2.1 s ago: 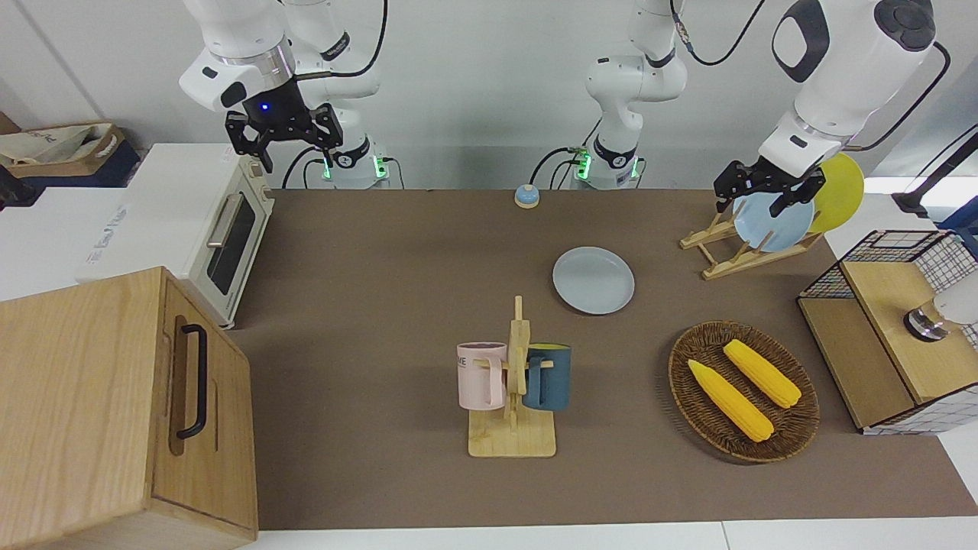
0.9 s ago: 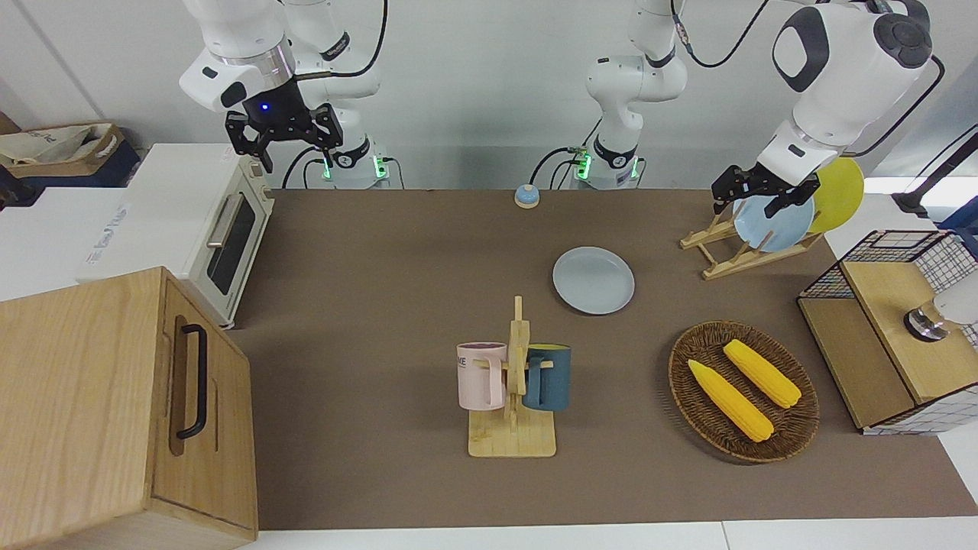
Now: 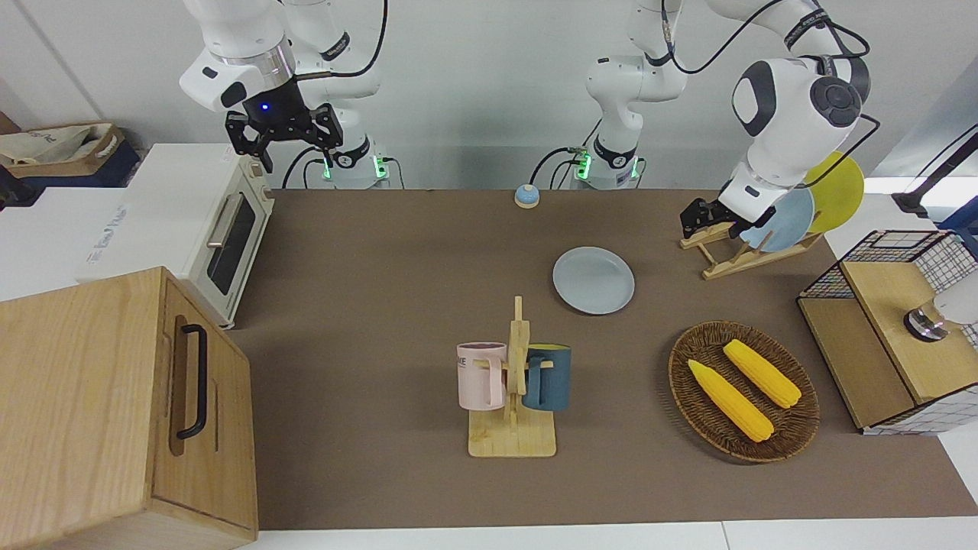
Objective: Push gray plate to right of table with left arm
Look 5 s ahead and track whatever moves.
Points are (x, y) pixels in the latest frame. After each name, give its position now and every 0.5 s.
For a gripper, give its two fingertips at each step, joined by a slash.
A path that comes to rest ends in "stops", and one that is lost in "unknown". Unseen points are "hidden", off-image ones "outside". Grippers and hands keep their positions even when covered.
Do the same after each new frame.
gray plate: (593, 280) (593, 280) (593, 280) (593, 280) (593, 280) (593, 280) (593, 280) (591, 280) (580, 281) (566, 279) (541, 276)
robot's left gripper: (687, 233)/(729, 233) (665, 238)/(704, 235) (643, 248)/(680, 244) (632, 256)/(667, 252) (620, 262)/(654, 257) (614, 269)/(645, 264) (620, 271)/(634, 269) (623, 271)/(625, 270) (614, 270)/(615, 270) (588, 266)/(589, 266) (564, 261)/(565, 261)

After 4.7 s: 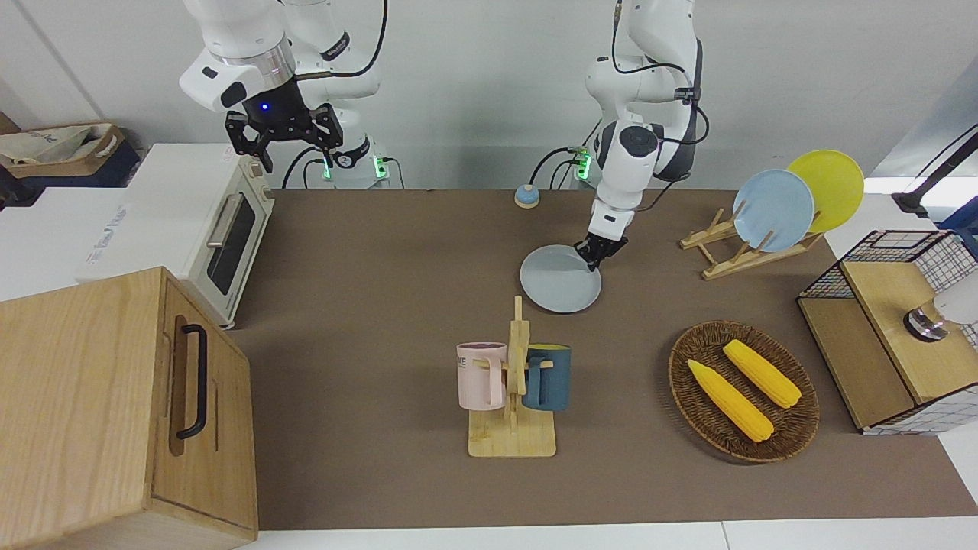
gray plate: (561, 278) (530, 276) (502, 273) (481, 273) (458, 273) (437, 273) (414, 268) (397, 264) (392, 262) (386, 262) (382, 263)
robot's left gripper: (581, 265)/(582, 264) (554, 260)/(555, 260) (534, 259)/(535, 259) (511, 258)/(512, 257) (491, 257)/(492, 257) (469, 256)/(470, 256) (445, 252)/(446, 251) (429, 247)/(430, 247) (419, 245)/(420, 245) (414, 248)/(422, 244) (405, 253)/(435, 237)

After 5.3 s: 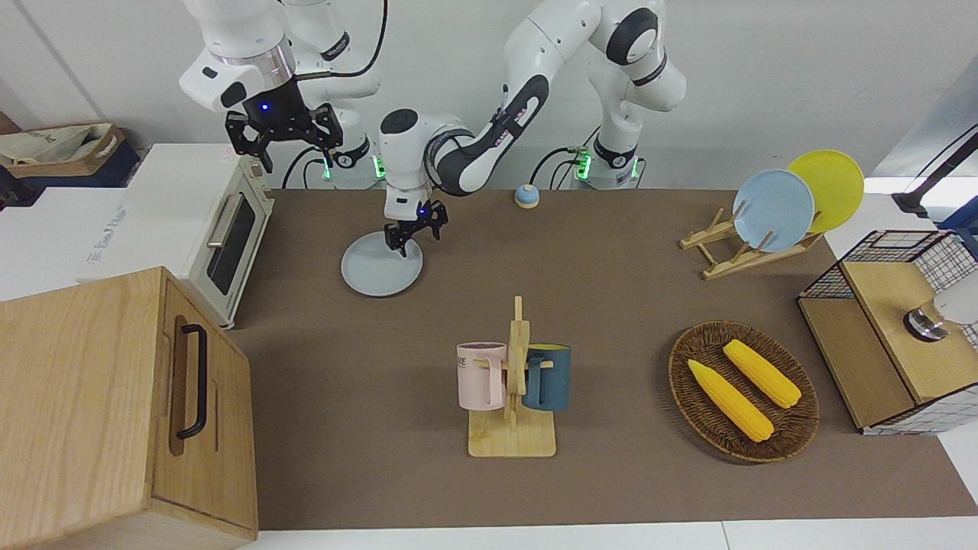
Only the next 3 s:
robot's left gripper: (411, 253)/(443, 237) (436, 246)/(471, 229) (502, 229)/(542, 211) (602, 220)/(647, 205) (686, 216)/(733, 206) (719, 213)/(768, 209) (697, 237)/(747, 239)

